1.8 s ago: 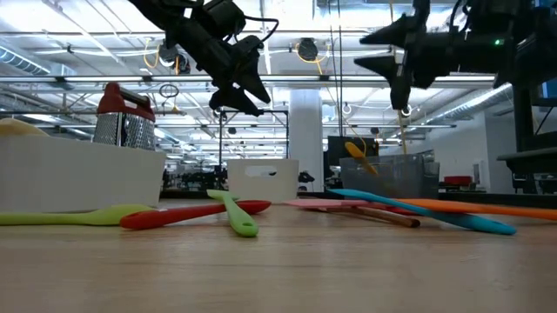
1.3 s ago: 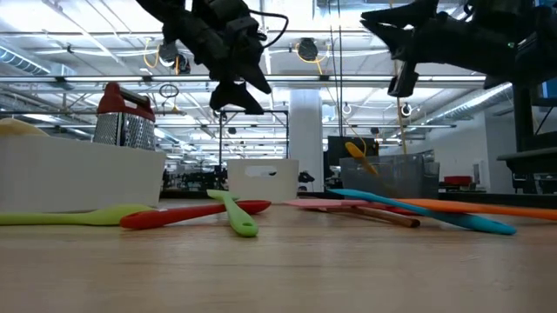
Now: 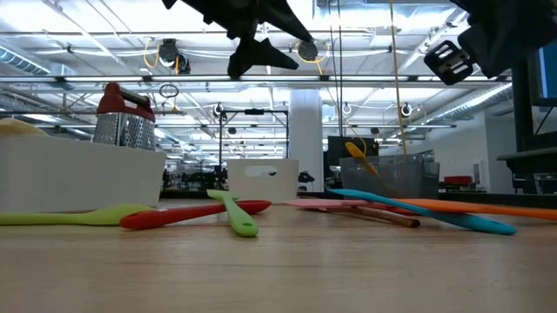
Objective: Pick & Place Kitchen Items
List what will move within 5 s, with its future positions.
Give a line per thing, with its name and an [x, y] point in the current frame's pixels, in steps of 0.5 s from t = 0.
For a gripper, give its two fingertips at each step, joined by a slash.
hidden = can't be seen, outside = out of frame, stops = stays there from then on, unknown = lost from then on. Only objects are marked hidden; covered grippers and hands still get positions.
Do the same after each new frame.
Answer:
orange spatula: [479, 209] [479, 209] [479, 209] [479, 209] [479, 209] [479, 209] [479, 209] [483, 202] [472, 148] [418, 71] [372, 46]
robot's left gripper: [298, 65]/[309, 38] [297, 63]/[307, 35] [293, 67]/[301, 40] [288, 73]/[294, 48] [281, 80]/[285, 55] [283, 77]/[286, 51] [285, 67]/[287, 38] [244, 66]/[244, 38] [175, 58]/[170, 31] [155, 73]/[147, 50] [157, 77]/[151, 58]
robot's right gripper: [489, 75]/[489, 75] [517, 118]/[515, 118] [541, 122]/[504, 132] [534, 168]/[488, 173] [522, 201]/[479, 202] [532, 213]/[484, 210] [521, 250]/[496, 246] [504, 231]/[499, 231] [468, 161]/[464, 162] [382, 73]/[382, 76] [357, 45]/[360, 47]

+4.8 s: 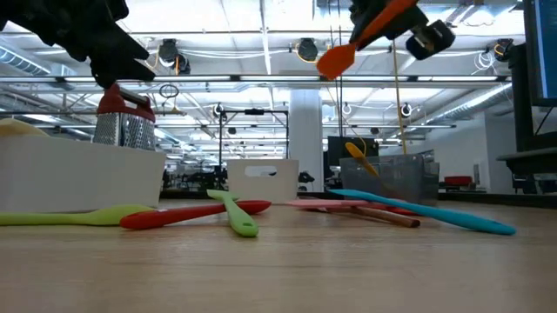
orange spatula: [372, 30] [373, 69] [374, 107] [377, 140] [380, 164] [383, 171] [386, 175] stops
robot's left gripper: [156, 75]/[149, 55] [160, 79]/[155, 63] [160, 71]/[155, 55] [158, 67]/[153, 50] [154, 75]/[150, 58] [154, 76]/[150, 58] [152, 80]/[150, 60] [165, 58]/[164, 31] [207, 38]/[214, 7] [227, 35]/[252, 3] [229, 84]/[269, 61]
robot's right gripper: [355, 45]/[358, 48] [364, 63]/[367, 64] [370, 115]/[373, 116] [378, 155]/[380, 156] [377, 157]/[384, 161] [358, 139]/[367, 146] [355, 96]/[356, 97] [356, 41]/[356, 41] [371, 11]/[371, 11] [387, 8]/[387, 9] [407, 14]/[407, 14]

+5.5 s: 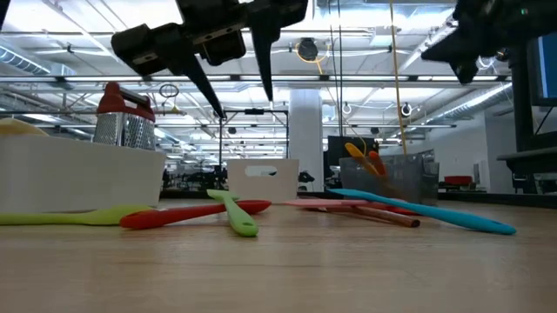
light green spatula: [234, 212] [234, 212] [234, 212] [234, 212] [229, 213] [223, 213] [224, 199] [265, 119] [340, 27] [350, 17] [342, 32]
robot's left gripper: [225, 117]/[271, 100] [223, 136]/[269, 122] [210, 170]/[260, 160] [211, 198]/[261, 189] [205, 219]/[255, 212] [208, 238]/[239, 236] [223, 211]/[231, 210] [265, 126]/[267, 125] [354, 19]/[355, 16] [356, 15]/[357, 12] [346, 35]/[347, 33]
robot's right gripper: [421, 58]/[421, 58] [423, 97]/[423, 97] [421, 97]/[421, 97] [421, 97]/[421, 97] [421, 97]/[421, 97] [421, 98]/[421, 98] [421, 97]/[421, 97] [421, 97]/[421, 97] [425, 43]/[425, 43] [402, 24]/[395, 37] [381, 18]/[368, 51]

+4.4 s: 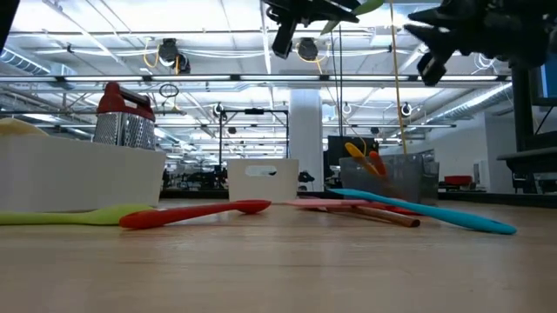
light green spatula: [352, 14] [343, 29] [335, 44] [332, 50] [330, 52] [328, 53] [331, 63] [339, 78] [346, 83] [377, 109] [389, 137]
robot's left gripper: [357, 13]/[358, 10] [349, 30]/[350, 27] [340, 46]/[341, 44] [336, 52]/[338, 48] [334, 56]/[336, 53] [336, 54]/[342, 44] [328, 68]/[344, 43] [276, 89]/[292, 74] [235, 106]/[246, 93] [205, 93]/[212, 78] [199, 91]/[204, 76]
robot's right gripper: [406, 19]/[402, 26] [384, 21]/[371, 53] [354, 34]/[349, 64] [329, 50]/[331, 75] [324, 66]/[327, 75] [327, 73]/[328, 76] [329, 79]/[331, 82] [334, 92]/[335, 94] [335, 83]/[336, 85] [359, 106]/[359, 109] [370, 128]/[371, 131]

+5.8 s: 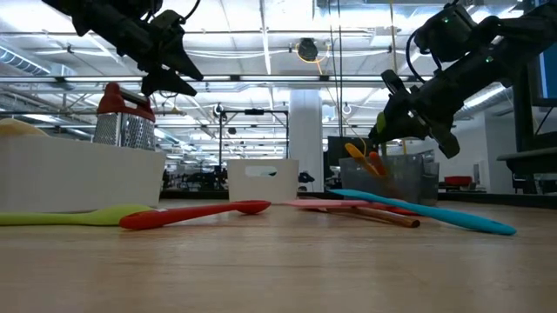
light green spatula: [384, 150] [381, 150] [380, 150] [374, 161] stops
robot's left gripper: [197, 94]/[203, 79] [198, 93]/[203, 78] [198, 93]/[203, 78] [198, 93]/[203, 77] [201, 86]/[204, 68] [202, 82]/[205, 62] [205, 73]/[204, 52] [201, 68]/[195, 45] [170, 71]/[161, 50] [165, 68]/[155, 47] [164, 71]/[153, 50]
robot's right gripper: [369, 138]/[372, 142] [368, 137]/[371, 141] [367, 134]/[374, 145] [346, 82]/[349, 97] [344, 48]/[344, 67] [349, 14]/[346, 39] outside/[352, 18] outside/[351, 25] [367, 10]/[369, 40] [389, 95]/[402, 119] [394, 145]/[411, 163]

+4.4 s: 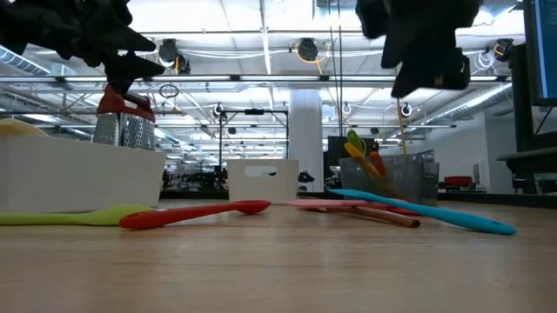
blue spatula: [424, 211] [424, 211] [424, 211] [425, 211] [430, 211] [436, 211] [436, 211] [436, 211] [436, 211] [440, 207] [414, 110]
pink spatula: [324, 203] [324, 203] [324, 203] [324, 203] [328, 203] [333, 203] [333, 203] [333, 203] [334, 203] [341, 204] [351, 204]
brown wooden spoon: [366, 211] [366, 211] [366, 211] [366, 211] [369, 211] [372, 211] stops
red spatula: [381, 207] [381, 207] [381, 207] [382, 207] [384, 207] [388, 207] stops
robot's left gripper: [165, 68]/[155, 46] [165, 68]/[154, 47] [162, 75]/[152, 54] [162, 75]/[152, 55] [161, 77]/[151, 57] stops
robot's right gripper: [387, 73]/[396, 98] [396, 142]/[413, 161] [371, 158]/[389, 170] [381, 187]/[399, 194] [384, 221]/[402, 226] [372, 175]/[390, 186] [405, 181]/[419, 187] [399, 203]/[413, 209] [414, 234]/[430, 238] [414, 225]/[417, 226] [382, 121]/[384, 123]

